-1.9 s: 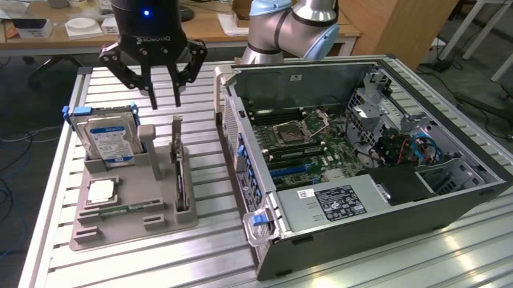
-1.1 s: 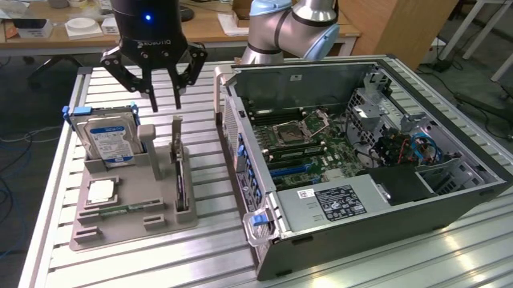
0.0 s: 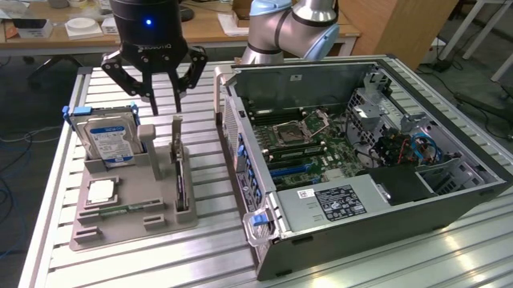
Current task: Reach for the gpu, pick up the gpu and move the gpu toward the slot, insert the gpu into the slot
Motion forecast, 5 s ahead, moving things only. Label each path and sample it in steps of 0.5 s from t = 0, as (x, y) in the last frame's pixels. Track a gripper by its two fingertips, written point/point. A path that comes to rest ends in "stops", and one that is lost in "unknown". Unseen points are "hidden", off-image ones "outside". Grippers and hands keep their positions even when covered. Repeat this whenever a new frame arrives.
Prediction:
gripper: (178, 112)/(157, 115) (178, 115)/(158, 117) (178, 116)/(158, 119) (179, 118)/(158, 121) (179, 120)/(158, 123) (179, 122)/(158, 125) (179, 124)/(159, 127) (179, 126)/(159, 129) stops

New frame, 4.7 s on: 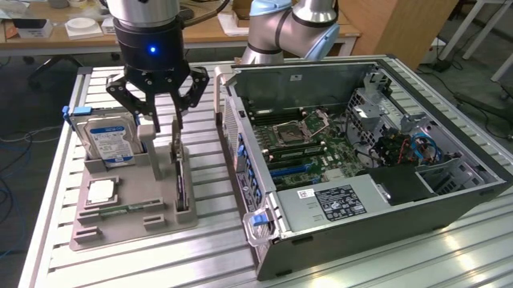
gripper: (180, 129)/(160, 132) (180, 130)/(160, 133) (180, 131)/(160, 134) (180, 132)/(160, 135) (180, 134)/(161, 137) (181, 136)/(161, 139) stops

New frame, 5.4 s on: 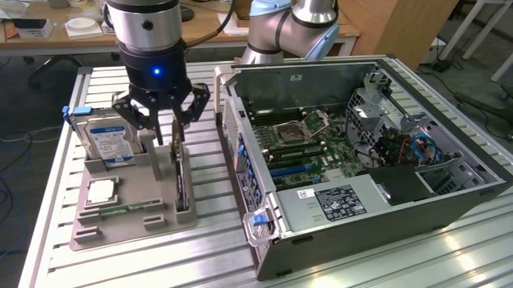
gripper: (182, 141)/(163, 144) (182, 142)/(163, 146) (182, 144)/(163, 147) (182, 146)/(163, 149) (183, 148)/(164, 151) (183, 150)/(164, 153) (183, 152)/(165, 156) (185, 155)/(166, 159) (186, 158)/(168, 161) stops

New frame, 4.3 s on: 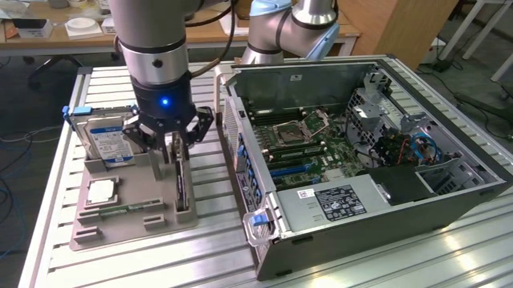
gripper: (186, 159)/(168, 162) (187, 161)/(169, 164) (187, 162)/(169, 166) (187, 164)/(169, 167) (187, 165)/(170, 168) (188, 167)/(170, 170) (188, 169)/(170, 172) stops

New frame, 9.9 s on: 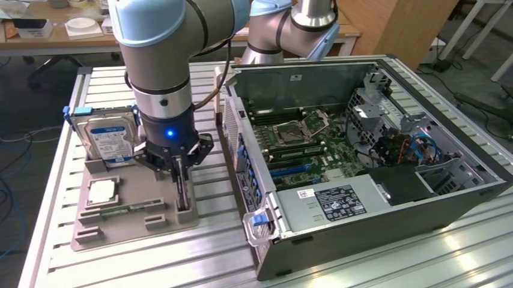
graphics card: (180, 175) (180, 175) (180, 175) (180, 175) (180, 174) (180, 173) (180, 172) (180, 170) (179, 167) (178, 165) (177, 163)
gripper: (185, 179)/(177, 181) (185, 179)/(177, 181) (185, 179)/(177, 181) (185, 179)/(177, 180) (185, 178)/(177, 180) (185, 177)/(176, 179) (185, 176)/(176, 177) (185, 174)/(176, 175) (184, 171)/(175, 173) stops

